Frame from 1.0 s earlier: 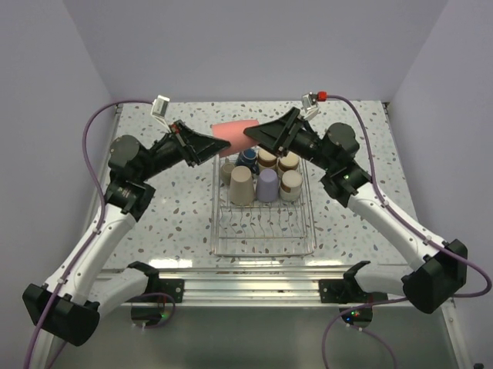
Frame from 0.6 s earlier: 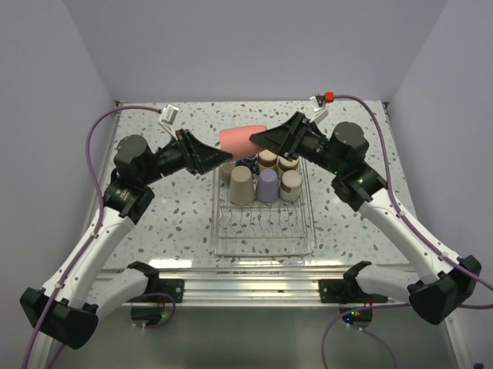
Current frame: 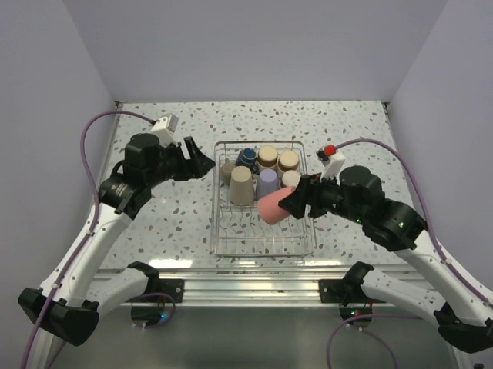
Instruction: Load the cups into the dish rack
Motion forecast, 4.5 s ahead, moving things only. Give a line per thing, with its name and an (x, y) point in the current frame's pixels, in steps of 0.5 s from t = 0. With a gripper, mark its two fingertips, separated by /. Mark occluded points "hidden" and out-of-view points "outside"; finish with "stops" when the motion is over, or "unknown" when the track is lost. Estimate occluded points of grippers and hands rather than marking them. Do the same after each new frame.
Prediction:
pink cup: (278, 205) (287, 225) (284, 231) (283, 235) stops
robot's left gripper: (196, 164)/(214, 162) (196, 165)/(214, 163) (194, 165)/(212, 163) (196, 165)/(213, 163) (197, 167)/(214, 164) (197, 169)/(214, 166) (196, 170)/(213, 167) (186, 162)/(206, 160) (142, 160)/(172, 154) (132, 168)/(163, 161)
robot's right gripper: (281, 200)/(297, 195) (286, 218)/(304, 214) (283, 227)/(298, 220) (282, 229)/(298, 223) (278, 234)/(294, 225) (273, 237)/(295, 223) (272, 228)/(298, 213) (287, 198)/(316, 185) (311, 208)/(339, 198) (319, 204)/(347, 196)

